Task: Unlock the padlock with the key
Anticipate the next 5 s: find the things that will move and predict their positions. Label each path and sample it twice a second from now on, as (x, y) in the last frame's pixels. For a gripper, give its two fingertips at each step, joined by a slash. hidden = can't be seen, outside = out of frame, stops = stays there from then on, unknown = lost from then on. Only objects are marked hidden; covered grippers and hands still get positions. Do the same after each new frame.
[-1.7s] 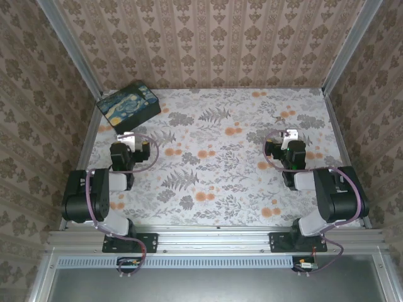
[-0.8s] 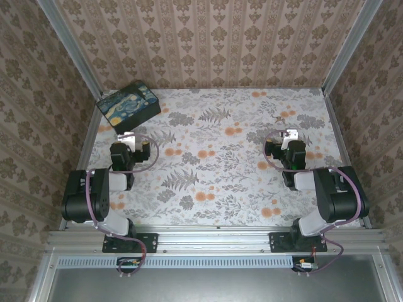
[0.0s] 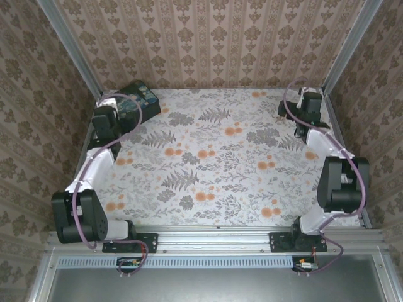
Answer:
Starry Night tin box: (128, 107) (128, 107) (128, 107) (128, 107) (128, 107) (128, 107) (128, 107) (128, 107) (129, 108) (138, 113) (147, 119)
small keys on ring: (279, 119) (279, 119) (279, 119) (279, 120) (279, 121) (264, 141) (253, 159) (249, 174) stops
robot's left gripper: (105, 119)/(128, 115) (120, 134)/(143, 131) (123, 134)/(147, 131) (123, 132)/(147, 131) (122, 132)/(146, 130) (119, 130)/(144, 128) (130, 130)/(155, 130) (128, 133)/(153, 132) (113, 112)/(134, 105) (96, 115)/(113, 104) (123, 132)/(141, 124)
robot's right gripper: (284, 105)/(304, 109) (279, 115)/(290, 119) (278, 116)/(287, 120) (280, 118)/(286, 120) (281, 120)/(282, 121) (272, 131)/(272, 131) (253, 170)/(253, 170) (250, 173)/(260, 174) (235, 160)/(251, 161) (223, 163)/(238, 162) (216, 155)/(231, 155)

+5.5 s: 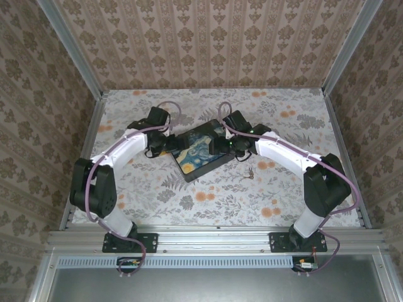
Starry Night tin box: (201, 150) (201, 150) (200, 148) (204, 147) (202, 146) (200, 146) (197, 143) (197, 141) stops
small padlock: hidden hidden hidden hidden (188, 162) (195, 164) (204, 161) (208, 158) stops
robot's left gripper: (166, 152)/(185, 147) (164, 121)/(183, 118) (173, 141)/(189, 138) (192, 156)/(209, 154) (170, 116)/(188, 114) (168, 139)/(185, 137) (172, 161)/(190, 159) (177, 159)/(195, 157) (173, 150)/(193, 150) (187, 149)/(207, 152) (186, 147)/(206, 150)
robot's right gripper: (212, 151)/(227, 152) (213, 154)/(228, 158) (213, 147)/(228, 151) (198, 117)/(214, 121) (221, 148)/(237, 154) (209, 141)/(225, 147) (204, 124)/(219, 128) (207, 114)/(221, 119) (244, 145)/(255, 148) (250, 173)/(256, 174) (249, 173)/(254, 173)

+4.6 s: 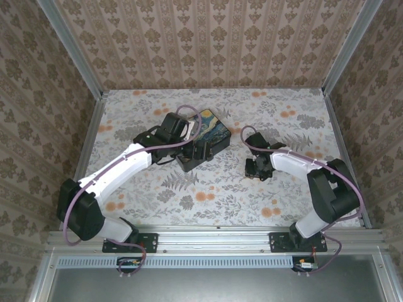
small keys on ring: (249, 174) (249, 176) (246, 176) (237, 170) (227, 163) (221, 159) (219, 159) (218, 157) (218, 155) stops
robot's left gripper: (187, 148)/(207, 151) (186, 147)/(206, 150) (187, 146)/(207, 149) (206, 144)/(216, 145) (217, 150)/(222, 151) (220, 153)/(224, 154) (221, 155)/(221, 155) (216, 153)/(216, 153) (217, 151)/(217, 151) stops
robot's right gripper: (250, 174)/(255, 174) (251, 173)/(254, 173) (249, 170)/(249, 170) (231, 164)/(231, 164) (225, 161)/(225, 161) (224, 160)/(224, 160) (224, 160)/(224, 160) (222, 160)/(228, 154) (219, 158)/(225, 151) (219, 155)/(224, 150) (220, 153)/(220, 153)

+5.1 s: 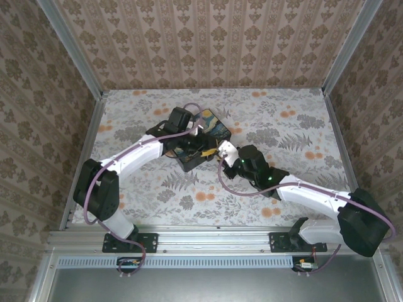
small keys on ring: (219, 153) (220, 155) (214, 163) (214, 162) (213, 155) (209, 149) (207, 145) (207, 144) (206, 144) (235, 145) (248, 145)
robot's left gripper: (214, 151)/(218, 148) (206, 148)/(211, 149) (212, 153)/(213, 155) (213, 160)/(213, 160) (209, 150)/(209, 150) (206, 141)/(206, 141) (205, 140)/(205, 140) (204, 138)/(204, 138) (199, 138)/(202, 138) (195, 166)/(209, 164) (205, 161)/(219, 158)
robot's right gripper: (219, 155)/(219, 155) (220, 156)/(220, 156) (214, 163)/(214, 163) (214, 163)/(214, 163) (215, 153)/(218, 152) (209, 143)/(210, 142) (207, 140)/(207, 140) (206, 141)/(206, 141) (208, 142)/(208, 142) (237, 142)/(237, 142) (255, 145)/(255, 145)

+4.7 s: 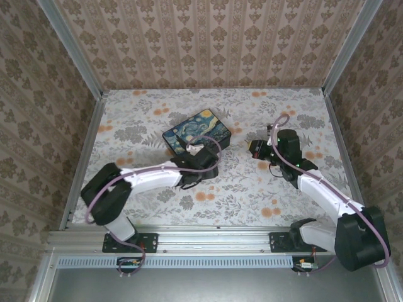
robot's left gripper: (198, 170)/(212, 168) (208, 158)/(221, 155) (205, 159)/(217, 155) (205, 159)/(215, 156) (205, 159)/(209, 158) (193, 156)/(204, 153) (202, 158)/(214, 154) (201, 156)/(211, 151) (201, 156)/(209, 151) (202, 156)/(206, 153) (195, 158)/(200, 156)
robot's right gripper: (249, 144)/(249, 144) (253, 147)/(253, 147) (253, 146)/(253, 146) (252, 148)/(252, 148) (250, 149)/(250, 149) (247, 155)/(247, 155) (255, 148)/(255, 148) stops

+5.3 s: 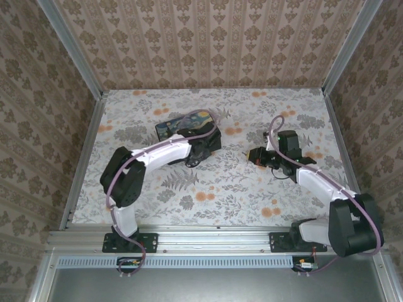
Starry Night tin box: (189, 137) (196, 140) (197, 140) (199, 140) (200, 138) (201, 135) (201, 137) stops
small keys on ring: (246, 156) (225, 171) (221, 163) (216, 156) (215, 152) (215, 150) (213, 148) (213, 148) (212, 148) stops
small padlock: hidden (200, 153) (202, 149) (204, 145) (205, 145) (205, 145) (205, 145) (203, 144) stops
robot's left gripper: (194, 158)/(198, 156) (198, 156)/(203, 153) (201, 154)/(206, 150) (204, 148)/(207, 143) (207, 147)/(210, 141) (207, 147)/(209, 142) (206, 148)/(209, 142) (204, 146)/(207, 141) stops
robot's right gripper: (247, 155)/(247, 155) (227, 168)/(227, 168) (219, 160)/(219, 160) (216, 152)/(216, 152) (219, 149)/(219, 149) (218, 149)/(218, 149) (216, 147)/(216, 147) (216, 148)/(216, 148) (214, 148)/(214, 148) (213, 147)/(213, 147) (210, 147)/(210, 147)

